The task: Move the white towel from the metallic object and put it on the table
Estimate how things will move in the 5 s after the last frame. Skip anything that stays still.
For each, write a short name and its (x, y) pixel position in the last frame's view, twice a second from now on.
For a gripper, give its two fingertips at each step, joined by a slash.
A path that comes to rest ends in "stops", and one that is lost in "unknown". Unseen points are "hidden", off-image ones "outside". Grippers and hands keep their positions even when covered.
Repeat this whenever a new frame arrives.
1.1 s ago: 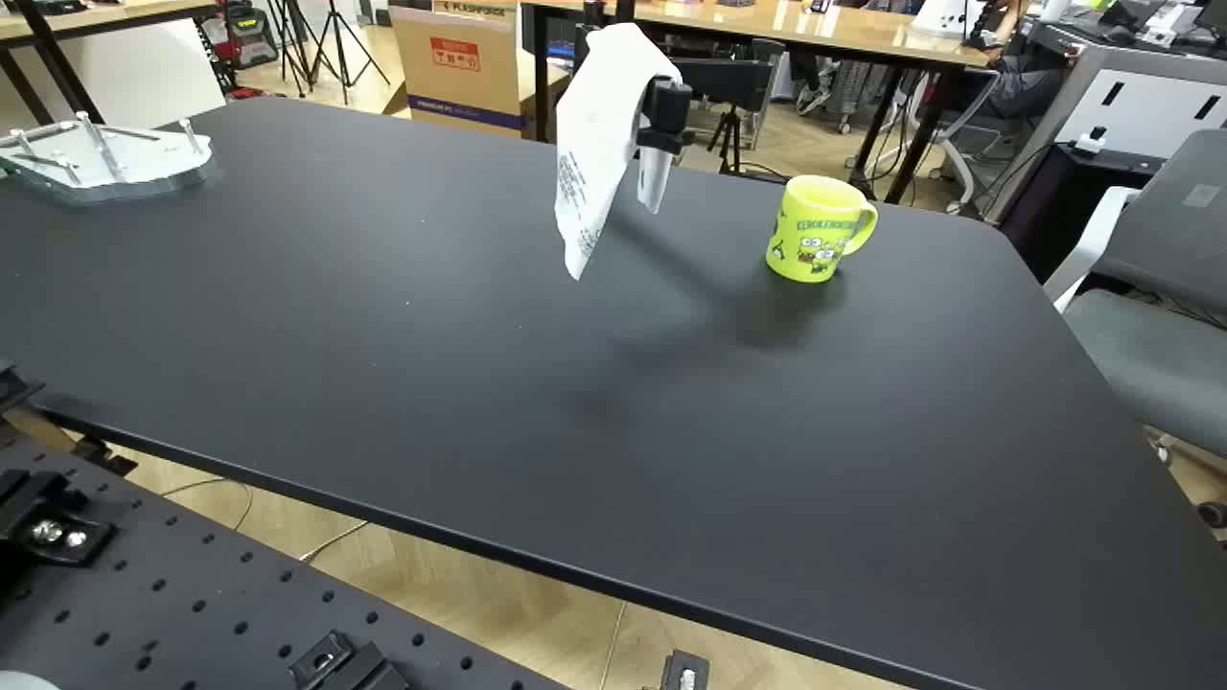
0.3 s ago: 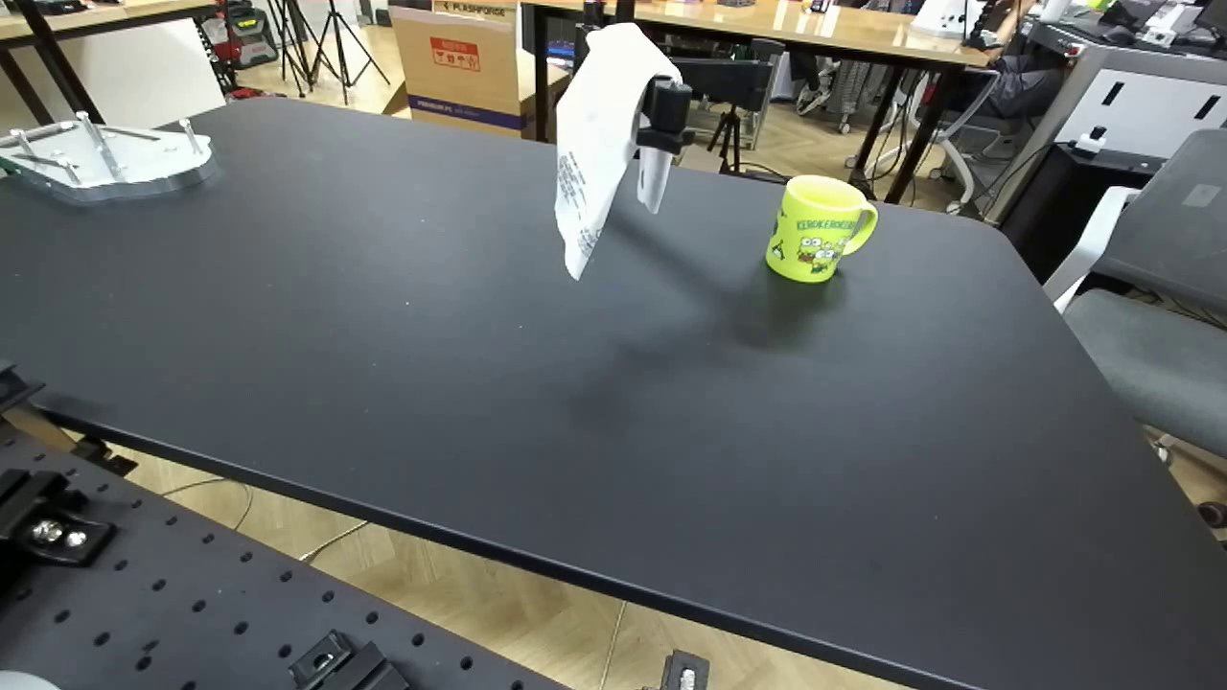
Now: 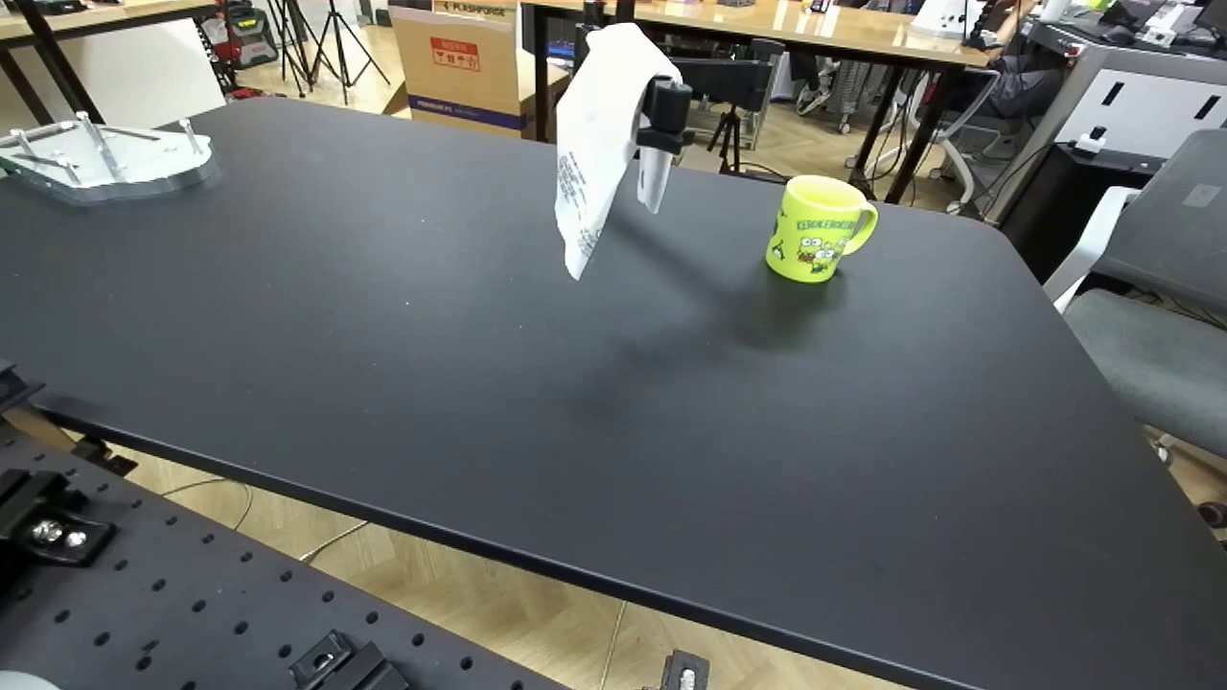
white towel: (606, 134) (606, 134) (606, 134) (606, 134) (606, 134) (622, 140) (630, 146) (626, 132) (620, 110) (584, 96) (488, 144)
black two-finger gripper: outside outside outside outside outside (610, 63)/(723, 23) (601, 79)/(693, 49) outside outside outside (465, 83)/(485, 69)

